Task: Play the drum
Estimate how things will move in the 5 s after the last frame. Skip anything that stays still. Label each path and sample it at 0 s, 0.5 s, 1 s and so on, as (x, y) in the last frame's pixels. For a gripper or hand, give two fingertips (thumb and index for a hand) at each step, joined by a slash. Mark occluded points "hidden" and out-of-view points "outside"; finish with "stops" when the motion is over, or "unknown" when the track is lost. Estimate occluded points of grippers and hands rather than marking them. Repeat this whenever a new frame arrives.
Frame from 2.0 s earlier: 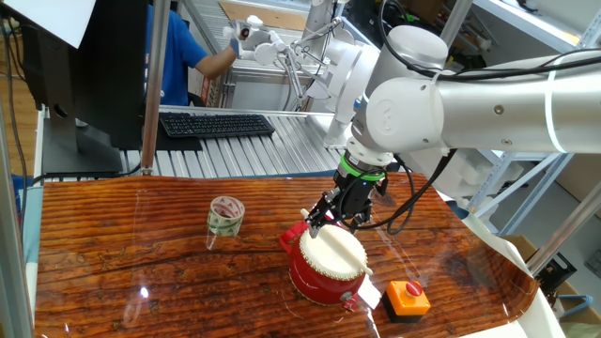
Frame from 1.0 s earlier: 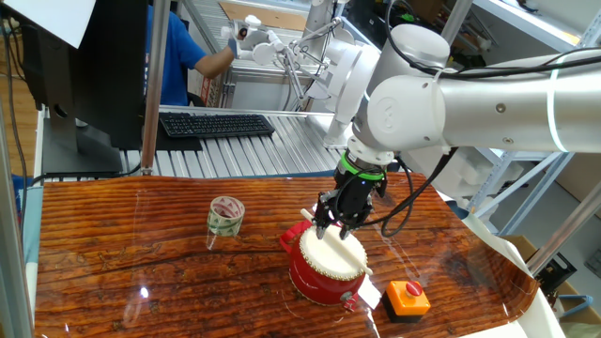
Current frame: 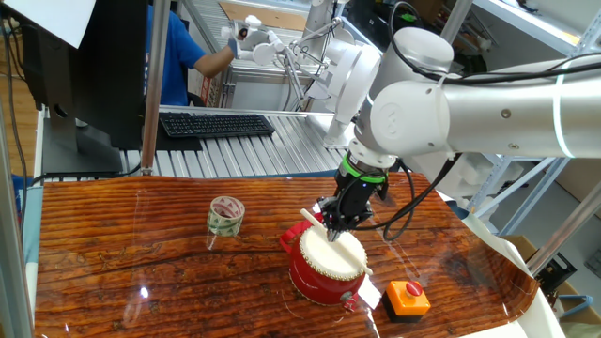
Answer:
gripper: (329, 240)/(329, 240) (329, 236)/(329, 236) (325, 222)/(325, 222) (322, 220)/(322, 220) stops

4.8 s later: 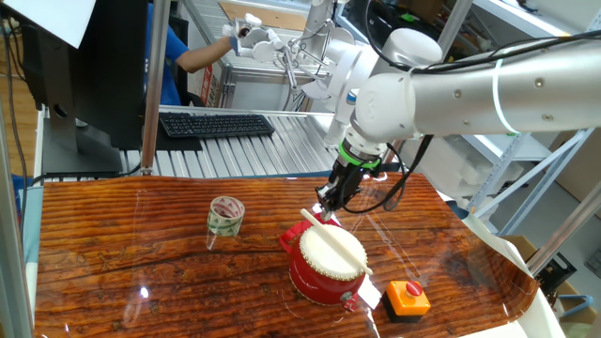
gripper: (323, 220)/(323, 220) (320, 220)/(326, 219) (319, 221)/(325, 219) (314, 223)/(326, 219) (309, 222)/(321, 219) (307, 216)/(319, 214) (302, 214)/(314, 211) (298, 215)/(310, 212) stops

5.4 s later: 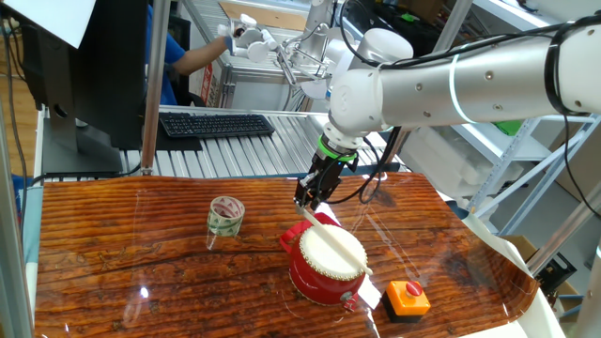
gripper: (299, 214)/(309, 212) (299, 214)/(309, 212) (299, 214)/(309, 212) (300, 216)/(312, 213) (312, 219)/(318, 218) (313, 219)/(319, 217) (316, 221)/(322, 220) (314, 228)/(325, 225) (315, 229)/(326, 225) (321, 232)/(329, 229) (324, 233)/(330, 231)

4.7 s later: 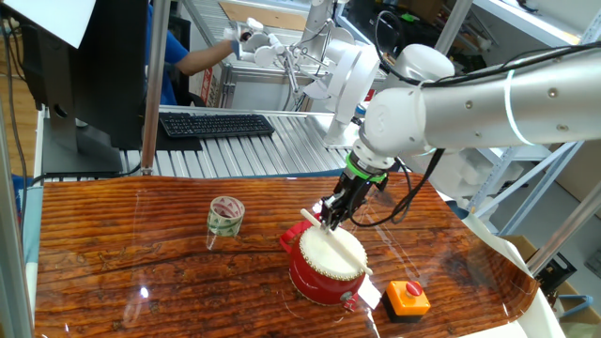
wooden drumstick: (336, 241) (336, 241) (336, 242) (336, 242) (336, 243) (338, 238) (343, 214) (344, 198) (344, 188) stops
gloved human hand: (238, 33)/(226, 30) (238, 34)/(226, 32) (238, 35)/(226, 32) (238, 35)/(226, 32) (238, 35)/(226, 32) (239, 32)/(227, 29) (241, 21)/(230, 17) (242, 14)/(232, 11) stops
gripper: (324, 232)/(329, 230) (324, 234)/(329, 232) (324, 237)/(329, 235) (324, 237)/(330, 235) (325, 237)/(329, 236) (329, 231)/(332, 230) (333, 208)/(337, 207) (336, 191)/(340, 191) (338, 178)/(342, 178) stops

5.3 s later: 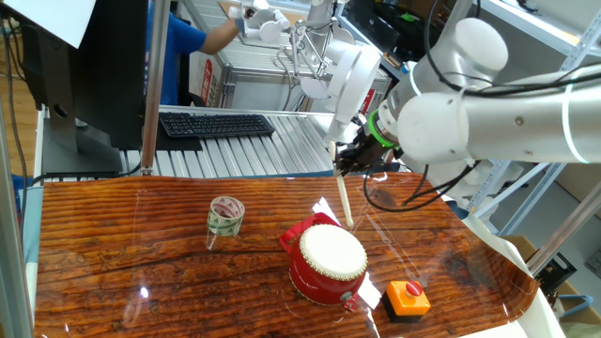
wooden drumstick: (341, 184) (340, 183) (340, 181) (340, 181) (338, 186) (332, 186) (325, 186) (317, 185) (343, 175) (347, 177) (333, 198)
gripper: (334, 176)/(339, 177) (335, 174)/(340, 174) (336, 176)/(340, 177) (337, 173)/(341, 174) (336, 174)/(340, 175) (330, 175)/(335, 176) (315, 197)/(320, 198) (309, 198)/(313, 199) (317, 181)/(321, 182) (346, 166)/(350, 166) (324, 203)/(328, 204)

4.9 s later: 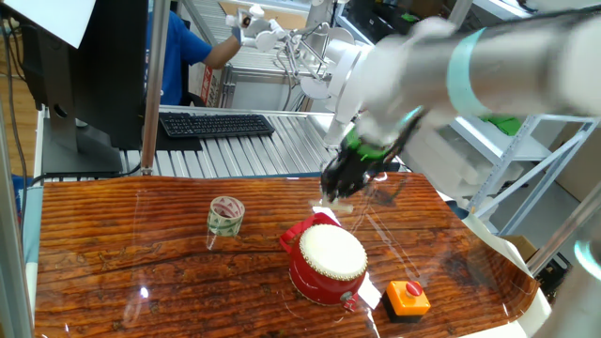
wooden drumstick: (332, 206) (334, 184) (337, 181) (342, 178) (342, 179) (339, 182) (341, 188) (342, 192) stops
gripper: (325, 205)/(329, 206) (322, 187)/(326, 188) (333, 179)/(337, 179) (333, 178)/(337, 179) (333, 179)/(337, 179) (330, 182)/(335, 183) (330, 189)/(335, 189) (335, 192)/(339, 192) stops

